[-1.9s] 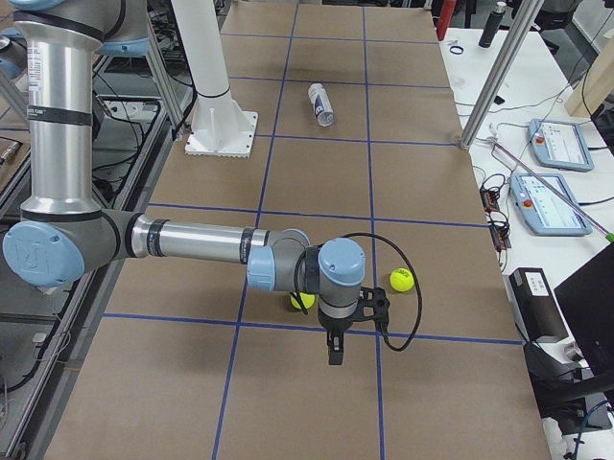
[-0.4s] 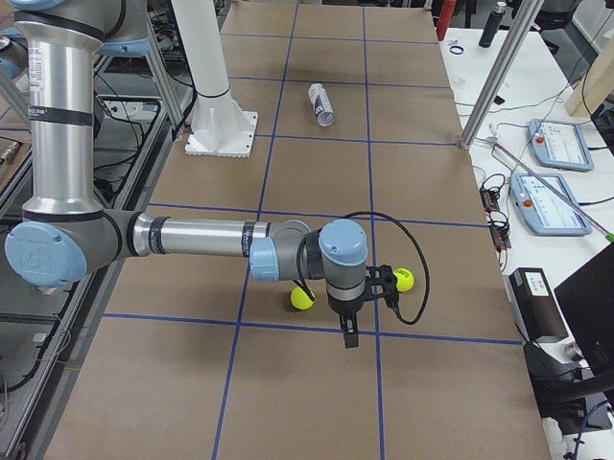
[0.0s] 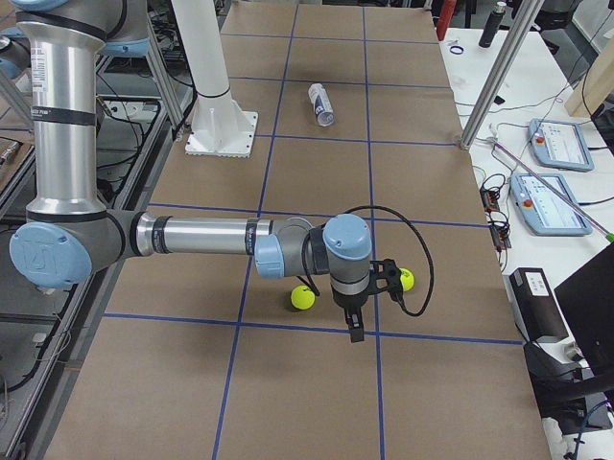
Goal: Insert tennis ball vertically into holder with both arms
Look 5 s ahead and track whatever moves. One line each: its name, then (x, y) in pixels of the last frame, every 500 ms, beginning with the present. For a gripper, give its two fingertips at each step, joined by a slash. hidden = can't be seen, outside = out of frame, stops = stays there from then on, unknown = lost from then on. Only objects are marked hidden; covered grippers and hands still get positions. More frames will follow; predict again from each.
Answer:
robot's left gripper: outside/(361, 1) (390, 9)/(377, 16) (395, 42)/(378, 50) (370, 83)/(350, 88) (342, 108)/(322, 111) (336, 114)/(316, 116) (333, 118)/(314, 121) stops

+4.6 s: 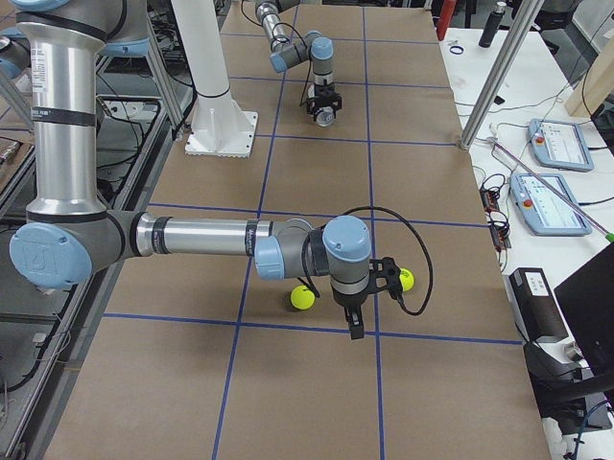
clear tennis ball can: (320, 105) (325, 98) (330, 91) (339, 86) (351, 84) (363, 82) (366, 86) (360, 98) (354, 110) (350, 117) (349, 116)
robot's left gripper: (332, 121)/(314, 124) (332, 121)/(316, 124) (337, 110)/(321, 113) (351, 88)/(333, 94) (367, 73)/(349, 80) (383, 61)/(367, 69) (383, 74)/(368, 80) (374, 94)/(359, 99) (367, 102)/(353, 107) (366, 102)/(349, 108) (365, 101)/(348, 108)

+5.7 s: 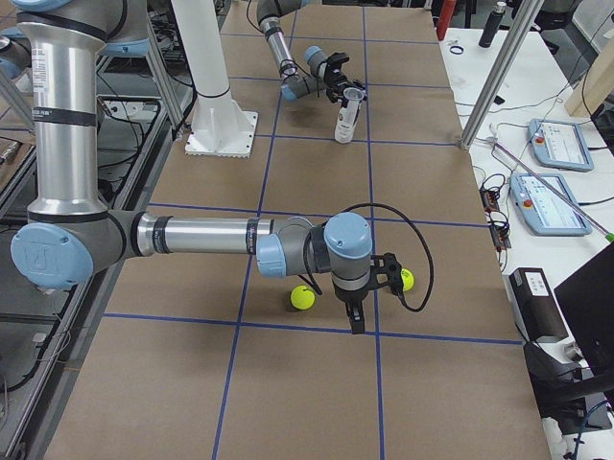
yellow tennis ball: (302, 297) (302, 297) (302, 297) (302, 297) (302, 297) (302, 297) (302, 297) (305, 293) (312, 283) (329, 239) (350, 181)
robot's right gripper: (350, 294)/(357, 328) (350, 289)/(356, 322) (350, 286)/(354, 319) (346, 265)/(348, 295) (327, 268)/(327, 297) (309, 279)/(308, 307) (304, 285)/(304, 311) (302, 287)/(303, 312) (307, 282)/(308, 300) (339, 238)/(340, 257) (364, 174)/(364, 191)

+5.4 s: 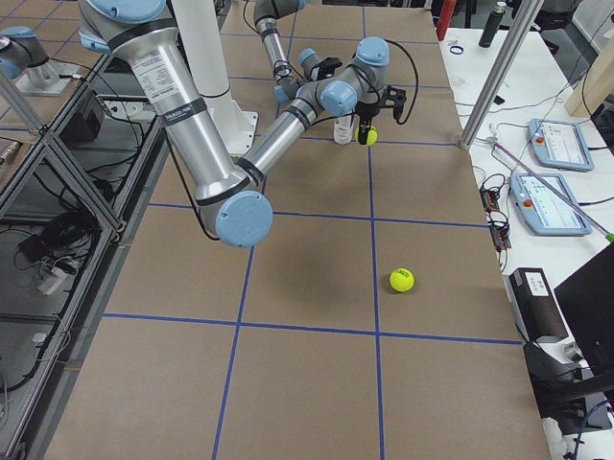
yellow tennis ball: (366, 135) (361, 110) (356, 85) (353, 95) (349, 115) (346, 134) stops
robot's right gripper: (366, 129)/(363, 145) (364, 86)/(359, 99) (358, 76)/(352, 87) (352, 78)/(346, 89) (350, 77)/(343, 90) (351, 75)/(343, 89) (351, 81)/(345, 96) (366, 110)/(366, 127) (389, 157)/(394, 176) (418, 219)/(430, 240) (413, 253)/(429, 274)

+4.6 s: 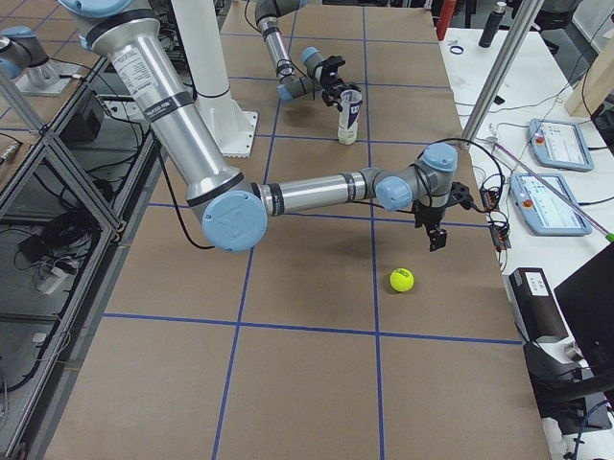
yellow tennis ball: (402, 280) (402, 280) (402, 280) (404, 276) (413, 261) (409, 218) (394, 166) (371, 113) (362, 99) (354, 86) (350, 90)
robot's right gripper: (418, 226)/(432, 247) (412, 255)/(427, 277) (397, 268)/(412, 288) (392, 276)/(407, 295) (405, 262)/(415, 277) (407, 220)/(414, 236) (393, 163)/(394, 178) (367, 110)/(364, 123) (352, 88)/(348, 99) (348, 81)/(345, 92) (350, 79)/(345, 93)

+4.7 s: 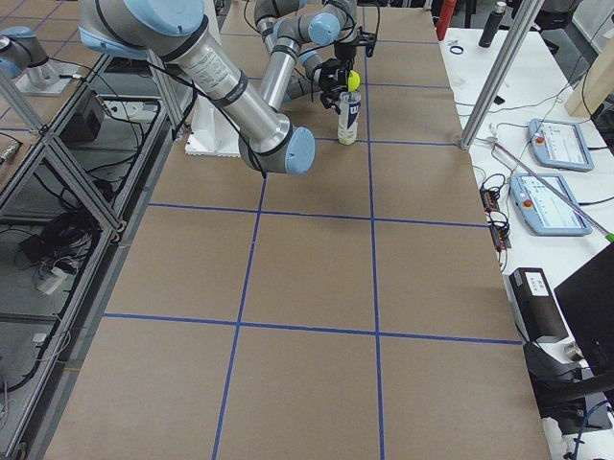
yellow tennis ball: (350, 80) (349, 97) (349, 114) (348, 122) stops
robot's left gripper: (358, 108)/(340, 115) (358, 108)/(340, 115) (358, 108)/(340, 115) (359, 106)/(341, 114) (359, 101)/(340, 107) (357, 91)/(338, 97) (362, 78)/(343, 85) (381, 60)/(364, 69) (393, 37)/(378, 44) (402, 7)/(390, 15) (393, 2)/(386, 9)
robot's right gripper: (349, 81)/(345, 92) (350, 78)/(345, 93) (355, 80)/(352, 95) (376, 107)/(377, 124) (394, 143)/(400, 162) (410, 168)/(420, 189) (419, 217)/(433, 242) (400, 272)/(412, 302) (377, 295)/(385, 328) (354, 287)/(359, 319) (346, 287)/(351, 319)

